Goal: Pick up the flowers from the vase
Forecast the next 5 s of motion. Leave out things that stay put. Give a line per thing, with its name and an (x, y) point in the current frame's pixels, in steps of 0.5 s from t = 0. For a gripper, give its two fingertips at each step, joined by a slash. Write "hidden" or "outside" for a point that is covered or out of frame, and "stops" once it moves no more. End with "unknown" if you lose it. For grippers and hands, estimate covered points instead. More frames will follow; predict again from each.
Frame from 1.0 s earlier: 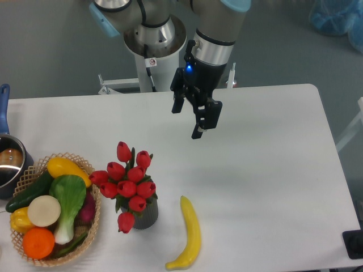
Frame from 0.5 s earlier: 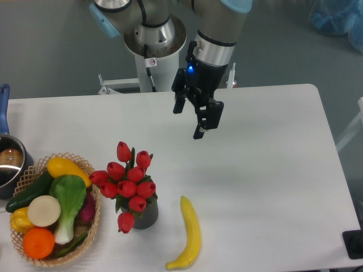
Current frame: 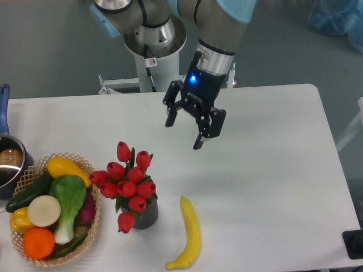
red tulip bouquet: (127, 186) (127, 186) (127, 186) (127, 186) (127, 186) (127, 186) (127, 186) (127, 186) (126, 186) (122, 187) (119, 184)
gripper: (196, 148)/(169, 127) (187, 164)/(160, 141) (184, 176)/(156, 151) (186, 191)/(158, 165) (171, 198)/(147, 170) (162, 195)/(140, 166) (151, 200)/(131, 170) (147, 207)/(128, 177) (136, 212)/(117, 180) (129, 211)/(112, 179) (125, 207)/(112, 183)

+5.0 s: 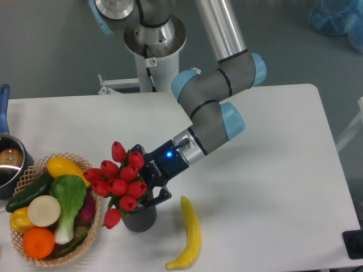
red tulip bouquet: (119, 184) (119, 179) (119, 175) (116, 166) (114, 156) (113, 151) (120, 147) (129, 141) (133, 133) (134, 124) (141, 114)
gripper: (125, 207)/(112, 183) (123, 202)/(114, 186) (122, 198)/(114, 185) (118, 188)/(110, 174) (115, 180)/(107, 166) (111, 176)/(102, 162) (117, 175)/(108, 160) (123, 170)/(113, 155) (126, 163)/(116, 147) (124, 154)/(114, 138) (129, 146)/(118, 129)

